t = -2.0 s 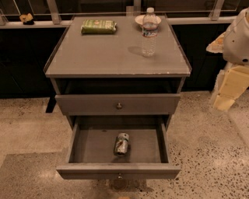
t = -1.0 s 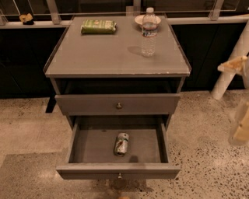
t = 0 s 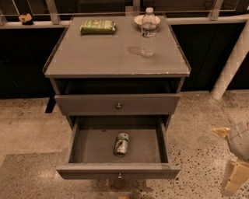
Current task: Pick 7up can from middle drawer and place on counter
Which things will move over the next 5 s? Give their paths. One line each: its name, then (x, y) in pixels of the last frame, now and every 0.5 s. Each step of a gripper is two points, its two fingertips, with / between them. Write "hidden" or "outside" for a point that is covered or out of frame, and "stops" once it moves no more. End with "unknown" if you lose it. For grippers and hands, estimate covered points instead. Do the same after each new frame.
robot gripper: (226, 194)/(210, 130) (207, 194)/(191, 136) (200, 192)/(184, 136) (193, 186)/(179, 133) (176, 173)/(165, 127) (163, 164)/(157, 123) (160, 164)/(159, 123) (152, 161)/(161, 124) (148, 159)/(162, 124) (143, 155)/(161, 125) (133, 147)/(159, 127)

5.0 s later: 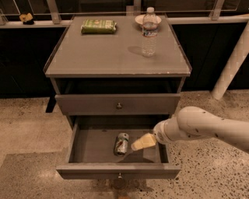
robot gripper: (133, 147)/(159, 127) (130, 137)/(158, 123) (130, 132)/(160, 121) (124, 132)/(155, 125) (118, 133)/(150, 128) (115, 134)/(146, 131) (112, 136)/(144, 133) (106, 140)/(139, 138) (104, 141)/(137, 140) (108, 142)/(132, 140) (112, 143)/(126, 142)

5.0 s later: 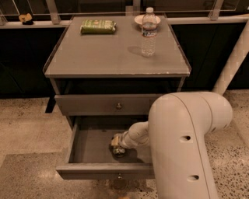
7up can: (119, 145) (119, 145) (122, 145) (125, 143) (128, 140) (131, 135) (134, 130) (132, 120) (129, 115) (133, 110) (153, 102)
robot gripper: (112, 143)/(126, 142) (113, 143)/(126, 142) (115, 143)/(128, 142) (118, 141)/(132, 141) (120, 138)/(136, 137) (123, 134)/(139, 133) (126, 129)/(142, 128) (123, 119)/(141, 118) (120, 114)/(138, 113) (124, 108)/(143, 108) (143, 99)/(164, 99)

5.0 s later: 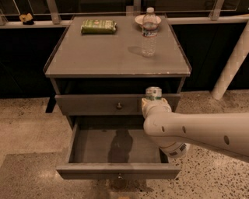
7up can: (153, 102) (157, 102) (172, 100) (191, 98) (198, 98) (195, 83) (193, 59) (190, 45) (184, 42) (176, 44) (168, 47)
robot gripper: (143, 99)/(164, 99) (147, 99)/(168, 99) (161, 98)/(183, 98) (180, 95)/(204, 97) (187, 94)/(210, 96) (183, 79)/(207, 80) (181, 58)/(207, 56) (178, 44)/(204, 42) (172, 41)/(198, 39) (165, 44)/(189, 41) (158, 46)/(181, 44)

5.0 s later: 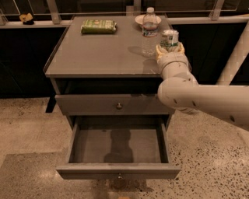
7up can: (168, 47) (167, 44) (162, 38) (163, 41) (165, 45) (164, 45) (163, 45) (163, 48) (163, 50) stops
robot gripper: (158, 46)/(181, 44) (156, 44)/(179, 42) (152, 37)/(174, 35) (154, 39)/(175, 39) (154, 44)/(175, 43) (154, 44)/(175, 43) (153, 44)/(174, 43) (146, 45)/(181, 44) (141, 48)/(190, 47) (143, 54)/(195, 52) (148, 65)/(205, 63)

